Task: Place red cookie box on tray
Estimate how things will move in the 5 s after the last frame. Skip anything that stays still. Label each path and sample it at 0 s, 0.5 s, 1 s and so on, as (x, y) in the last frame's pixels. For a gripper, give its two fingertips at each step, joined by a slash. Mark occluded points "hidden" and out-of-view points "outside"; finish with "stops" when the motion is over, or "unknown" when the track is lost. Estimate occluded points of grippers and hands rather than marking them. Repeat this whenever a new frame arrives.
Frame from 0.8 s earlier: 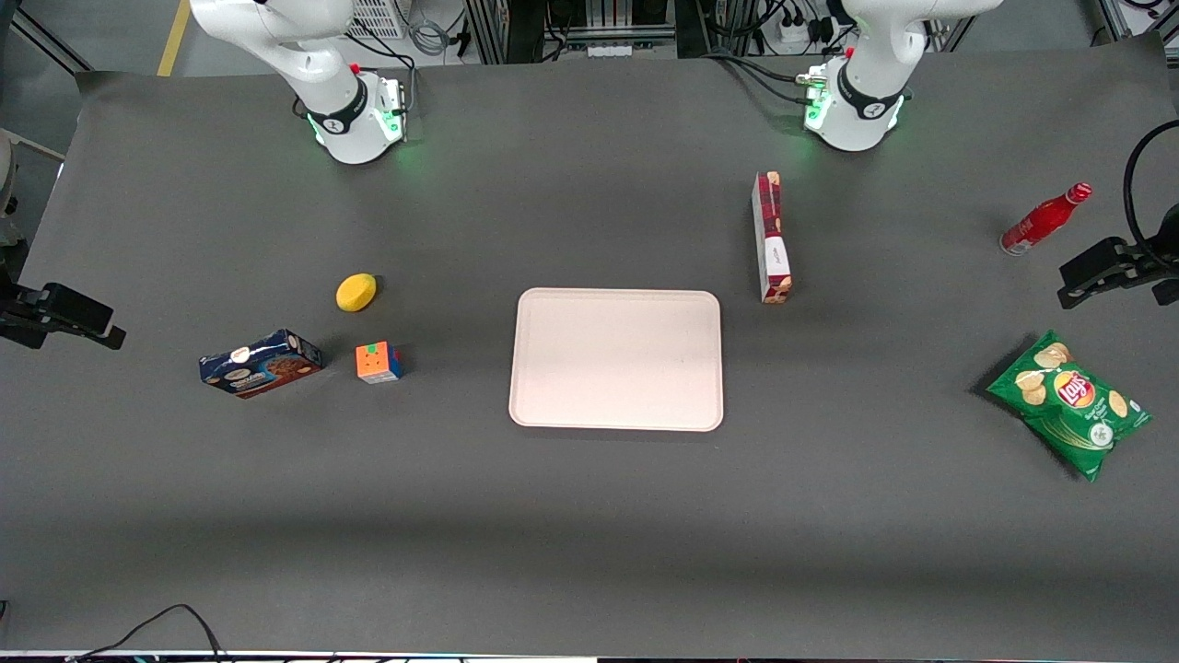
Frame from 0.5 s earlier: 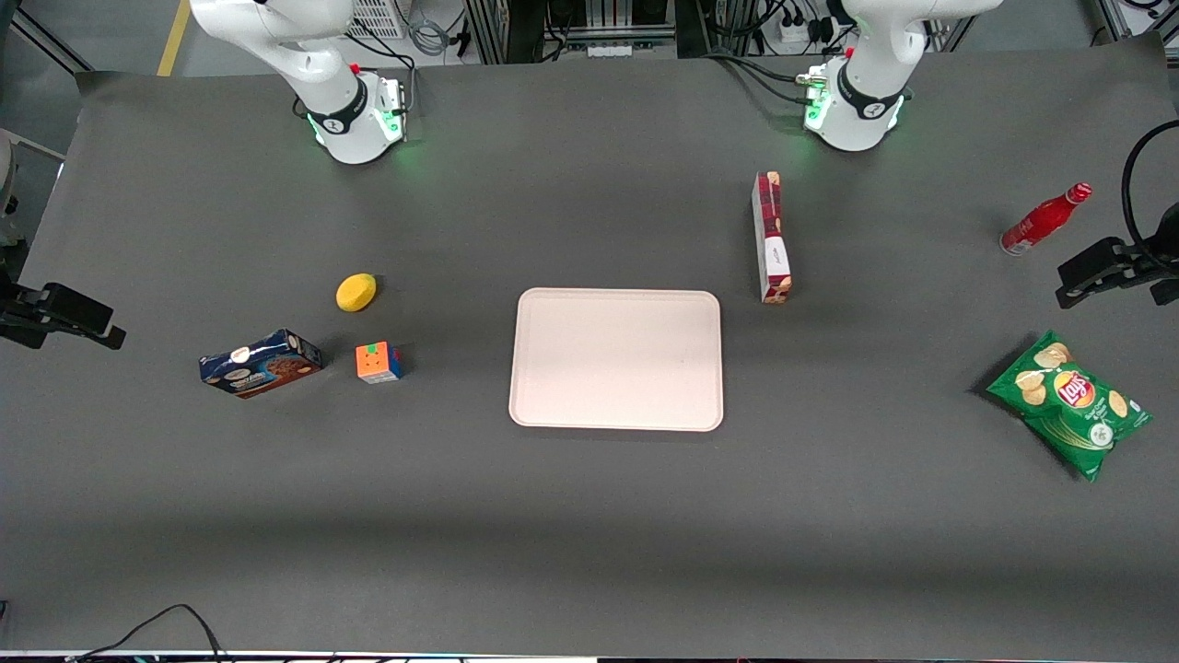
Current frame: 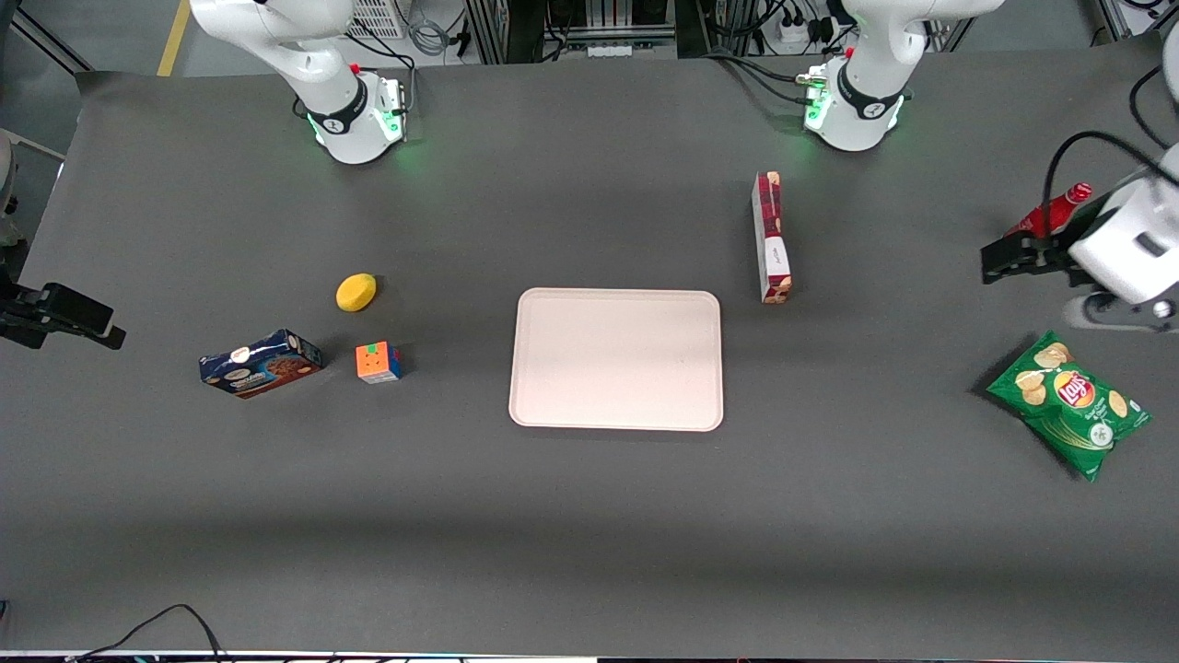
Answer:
red cookie box: (772, 236) (772, 236) (772, 236) (772, 236) (772, 236) (772, 236) (772, 236) (777, 241) (767, 260) (722, 293) (701, 322)
gripper: (987, 276)/(1067, 277) (899, 284)/(963, 290) (841, 282)/(897, 290) (794, 240)/(847, 247) (764, 226)/(812, 231) (752, 225)/(799, 229) (759, 231)/(782, 233) (773, 235)/(779, 235) (777, 260)/(782, 260) (689, 301)/(694, 301) (677, 333)/(682, 333)

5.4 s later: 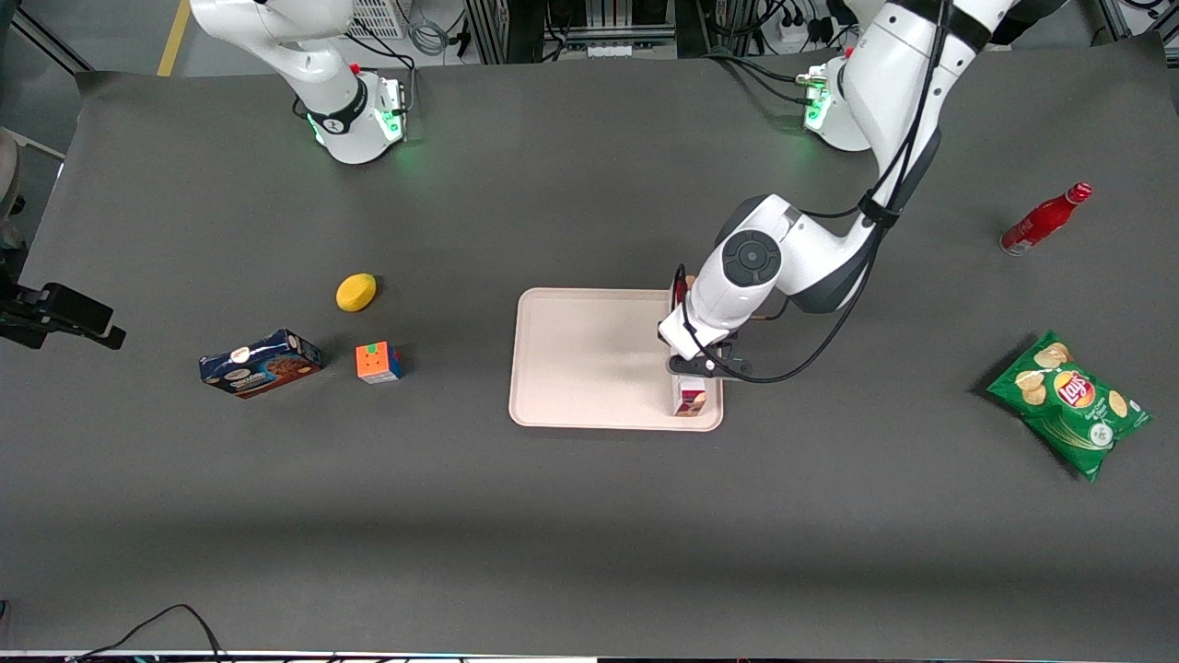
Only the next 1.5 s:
gripper: (686, 344)/(691, 345) (675, 350)/(708, 352) (793, 388)/(854, 384) (976, 343)/(1048, 341)

